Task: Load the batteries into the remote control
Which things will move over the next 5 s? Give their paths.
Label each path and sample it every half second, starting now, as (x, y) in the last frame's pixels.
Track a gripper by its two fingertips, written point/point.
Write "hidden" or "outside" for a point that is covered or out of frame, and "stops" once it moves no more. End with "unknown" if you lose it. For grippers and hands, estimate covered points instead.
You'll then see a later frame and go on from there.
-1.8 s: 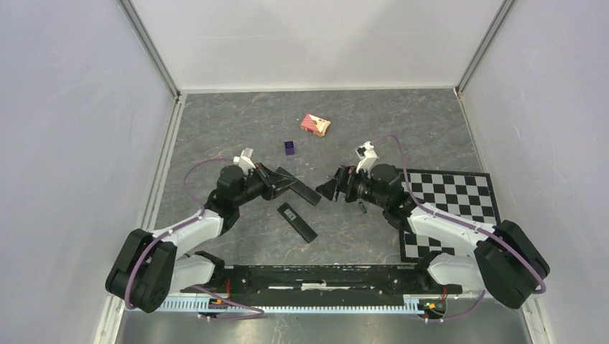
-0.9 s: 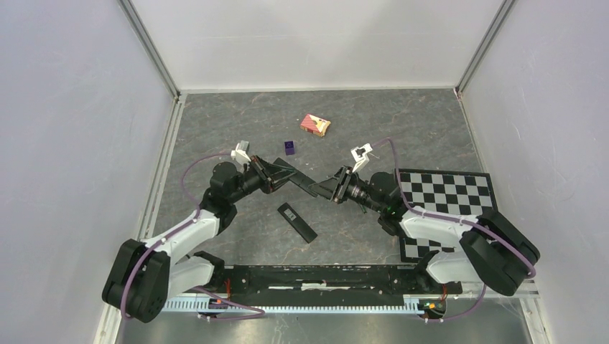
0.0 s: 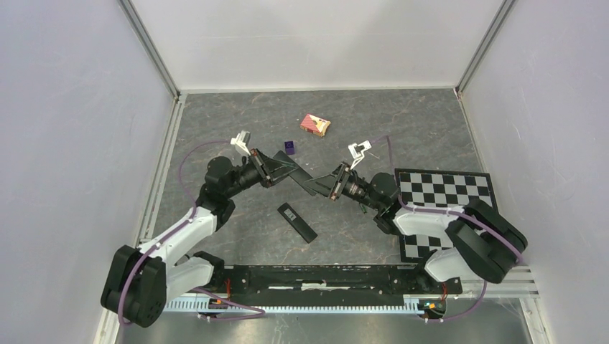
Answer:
slim plain black remote: (297, 174) (304, 183) (304, 184) (314, 172) (351, 151) (367, 163) stops
black remote with label: (297, 222) (297, 222) (297, 222) (297, 222) (297, 222) (297, 222) (297, 222) (297, 222) (297, 222) (297, 218) (289, 209)
black battery cover: (306, 233) (306, 233) (306, 233) (306, 233) (306, 233) (306, 233) (306, 233) (306, 233) (306, 233) (307, 229) (300, 220)
robot's left gripper: (298, 168)/(298, 167) (307, 177)/(307, 177) (307, 179)/(308, 180) (295, 168)/(306, 172) (258, 175)/(281, 167) (245, 184)/(269, 175) (245, 184)/(269, 176) (236, 184)/(260, 172) (234, 182)/(257, 170) (248, 197)/(269, 186) (272, 208)/(287, 196)
robot's right gripper: (303, 182)/(305, 182) (306, 200)/(310, 184) (302, 194)/(302, 190) (307, 181)/(307, 181) (358, 151)/(358, 151) (372, 160)/(376, 159) (345, 172)/(366, 164) (310, 226)/(323, 206) (300, 235)/(313, 218) (302, 225)/(309, 218) (293, 219)/(300, 212)

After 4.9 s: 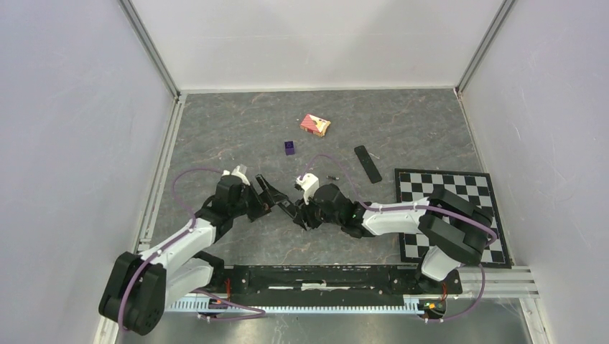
black remote with label: (289, 209) (287, 206) (292, 193) (297, 177) (298, 168) stops
black battery cover: (301, 220) (298, 218) (303, 204) (309, 189) (311, 180) stops
robot's left gripper: (271, 208)/(286, 197) (283, 201)/(286, 198) (290, 189)/(291, 188) (296, 167)/(296, 166) (295, 156)/(295, 155) (297, 153)/(297, 152) (294, 154)/(295, 153) stops
robot's right gripper: (294, 219)/(301, 212) (290, 217)/(296, 210) (296, 200)/(310, 188) (305, 177)/(311, 179) (302, 168)/(303, 170) (306, 169)/(306, 170) (304, 170)/(306, 170) (304, 176)/(310, 180) (309, 179)/(313, 183) stops

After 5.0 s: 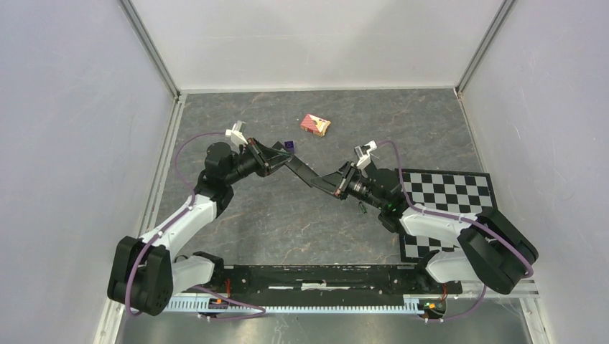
black remote with label: (296, 164) (296, 166) (292, 167) (284, 168) (280, 168) (281, 166) (288, 166) (291, 167) (293, 169) (296, 170) (302, 171)
black battery cover: (309, 178) (308, 180) (306, 180) (307, 183) (313, 194) (327, 217) stops
small dark battery: (363, 207) (363, 207) (363, 207) (363, 207) (363, 207) hidden (363, 207) (363, 207) (363, 207) (352, 190) (331, 179)
robot's left gripper: (292, 156)/(293, 155) (291, 157)/(292, 157) (289, 156)/(290, 155) (286, 158)/(287, 157) (270, 157)/(272, 156) (277, 158)/(278, 158) (286, 158)/(287, 158) (288, 159)/(289, 159) (290, 160)/(290, 161) (293, 160)/(293, 160) (299, 161)/(300, 160)
robot's right gripper: (311, 181)/(312, 181) (310, 183)/(311, 184) (309, 182)/(311, 185) (310, 185)/(311, 186) (323, 201)/(324, 201) (330, 216)/(339, 220) (349, 188)/(362, 188) (360, 205)/(367, 202) (362, 201)/(362, 201) (346, 169)/(346, 169) (324, 167)/(324, 167)

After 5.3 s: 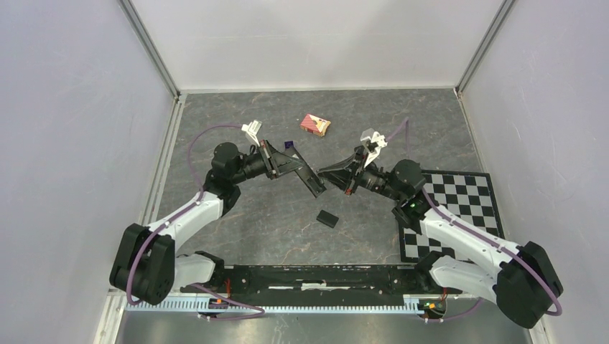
black remote with label: (305, 172) (308, 170) (309, 170) (309, 170) (309, 166) (310, 160) (312, 159) (310, 158) (308, 158) (307, 163) (292, 172)
small dark battery: (321, 174) (315, 180) (316, 181) (317, 183) (319, 180) (320, 174) hidden hidden hidden (318, 177) (303, 185)
robot's left gripper: (304, 163)/(304, 163) (309, 162)/(309, 161) (309, 162)/(310, 161) (309, 162)/(310, 161) (308, 158)/(309, 158) (310, 152)/(310, 151) (311, 151)/(311, 151) (310, 149)/(310, 149) (308, 149)/(309, 149) (307, 154)/(307, 153) (285, 165)/(286, 165)
robot's right gripper: (318, 171)/(318, 171) (314, 174)/(314, 174) (315, 178)/(316, 177) (313, 178)/(319, 170) (313, 167)/(331, 160) (315, 169)/(324, 173) (310, 167)/(316, 173) (312, 165)/(314, 169) (312, 167)/(313, 169) (318, 166)/(326, 166) (335, 177)/(351, 171)

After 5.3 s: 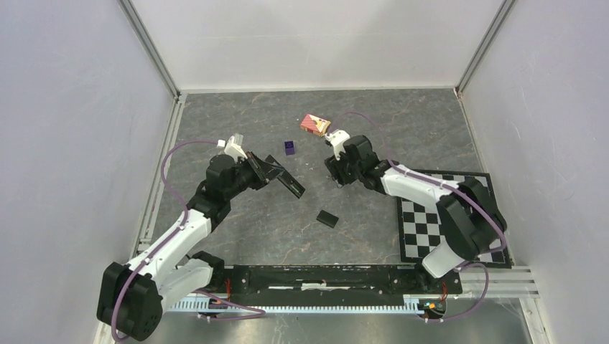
black remote with label: (285, 177) (284, 176) (284, 177) (284, 174) (290, 177) (295, 178) (296, 177) stops
small dark battery: (333, 178) (333, 178) (333, 178) (339, 179) (317, 175) (311, 185) (309, 186) (309, 186) (308, 187) (308, 187) hidden
robot's left gripper: (282, 169)/(283, 168) (281, 168)/(282, 167) (282, 169)/(283, 168) (282, 167)/(283, 166) (287, 168)/(288, 167) (294, 171)/(295, 170) stops
robot's right gripper: (334, 177)/(347, 168) (331, 181)/(336, 174) (333, 177)/(333, 176) (337, 177)/(337, 177) (312, 177)/(312, 177) (311, 183)/(311, 183) (311, 184)/(311, 184) (310, 186)/(310, 186) (310, 187)/(311, 185) (309, 189)/(311, 186) (302, 189)/(314, 175)

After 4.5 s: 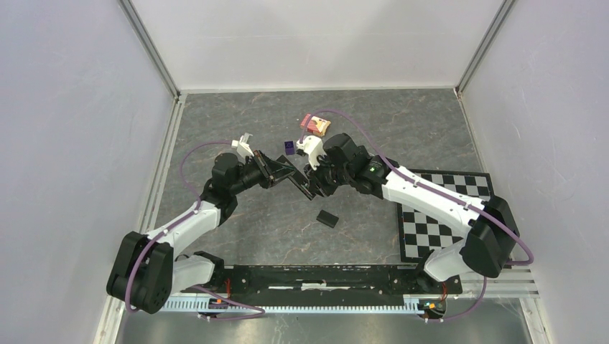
black remote with label: (296, 177) (298, 173) (293, 163) (292, 155) (290, 154) (290, 154) (290, 155) (290, 153) (291, 165) (271, 169) (267, 173)
small dark battery: (305, 189) hidden (305, 174) (306, 166) (304, 164) (304, 164) (304, 165) (304, 165) (304, 178) (284, 180) (280, 183)
small dark battery: (308, 187) hidden (307, 172) (307, 163) (306, 161) (305, 161) (305, 163) (305, 163) (305, 176) (286, 178) (282, 181)
robot's left gripper: (295, 170)/(296, 169) (296, 166)/(296, 165) (291, 155)/(291, 154) (289, 148)/(288, 146) (287, 146)/(287, 144) (288, 147)/(287, 145) (288, 147)/(287, 146) (288, 146)/(288, 144) (289, 157)/(289, 156) (265, 161)/(266, 160) (262, 166)/(264, 165)
robot's right gripper: (309, 189)/(311, 186) (301, 187)/(315, 173) (311, 167)/(328, 164) (312, 155)/(320, 160) (307, 157)/(309, 161) (306, 157)/(307, 160) (305, 157)/(306, 159) (304, 156)/(312, 161) (315, 165)/(329, 160) (327, 208)/(341, 192) (332, 225)/(339, 212)

